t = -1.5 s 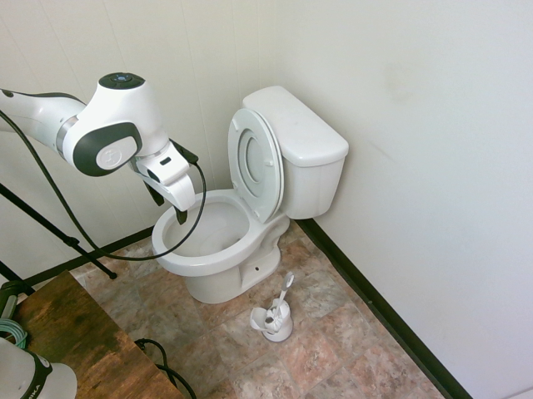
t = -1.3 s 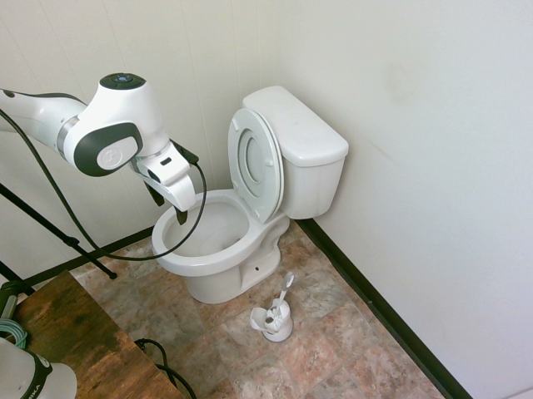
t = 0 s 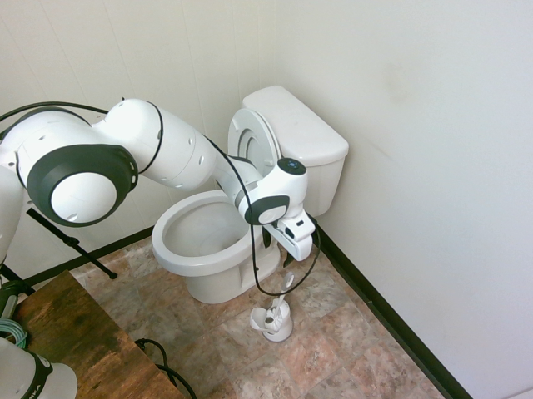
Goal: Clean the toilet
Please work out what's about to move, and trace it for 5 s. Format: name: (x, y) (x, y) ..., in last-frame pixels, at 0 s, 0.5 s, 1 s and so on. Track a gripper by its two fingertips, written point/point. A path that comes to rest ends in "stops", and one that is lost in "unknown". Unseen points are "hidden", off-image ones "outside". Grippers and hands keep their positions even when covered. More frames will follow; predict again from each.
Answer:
white toilet brush: (279, 303) (279, 303) (279, 303) (279, 303) (279, 303) (279, 303) (279, 303) (276, 305) (271, 308) (267, 308) (259, 305)
robot gripper: (266, 248)/(284, 267) (271, 259)/(289, 277) (276, 270)/(293, 288) (279, 277)/(295, 295) (280, 279)/(292, 293) (280, 281)/(289, 292) (282, 284)/(287, 290) (274, 291)/(278, 297) (264, 298)/(269, 304) (256, 297)/(261, 303) (245, 290)/(251, 296)

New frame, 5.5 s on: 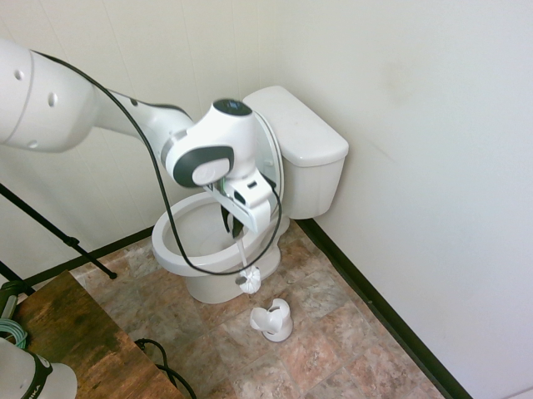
white toilet brush: (245, 261) (221, 218) (217, 209) (216, 209) (220, 209) (223, 209) (221, 211) (215, 215) (209, 217) (206, 222) (197, 233)
robot gripper: (228, 232)/(234, 238) (203, 183)/(209, 188) (199, 180)/(206, 185) (204, 185)/(210, 189) (206, 185)/(212, 188) (207, 185)/(212, 188) (206, 183)/(212, 186) (200, 185)/(205, 187) (191, 188)/(196, 191) (184, 200)/(190, 204) (176, 219)/(182, 223)

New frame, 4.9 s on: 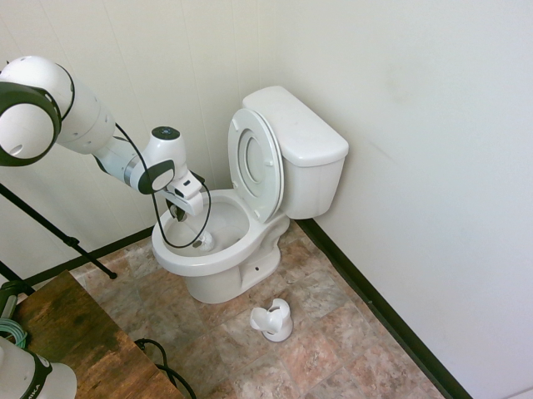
white toilet brush: (195, 232) (208, 241) (227, 237) (237, 224) (228, 212) (215, 206) (218, 199) (228, 240) (236, 276) (250, 290) (258, 296)
robot gripper: (174, 218)/(180, 222) (190, 227)/(196, 231) (210, 221)/(216, 225) (225, 207)/(231, 212) (215, 191)/(221, 196) (199, 183)/(204, 186) (189, 173)/(194, 177) (200, 216)/(205, 221) (220, 258)/(225, 263) (237, 266)/(242, 272) (248, 272)/(252, 278)

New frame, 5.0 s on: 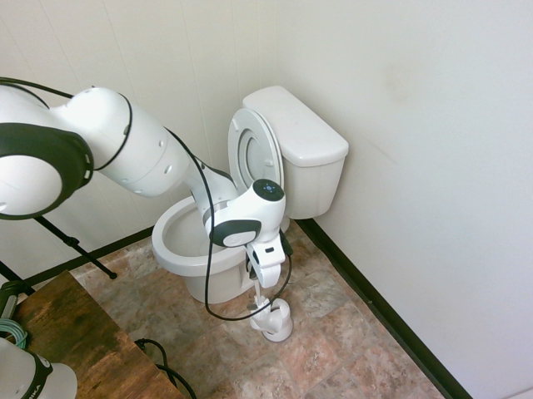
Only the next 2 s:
white toilet brush: (258, 296) (265, 300) (272, 304) (276, 304) (280, 303)
robot gripper: (248, 272)/(252, 278) (258, 277)/(262, 284) (268, 283)/(272, 289) (275, 282)/(278, 288) (282, 281)/(285, 287)

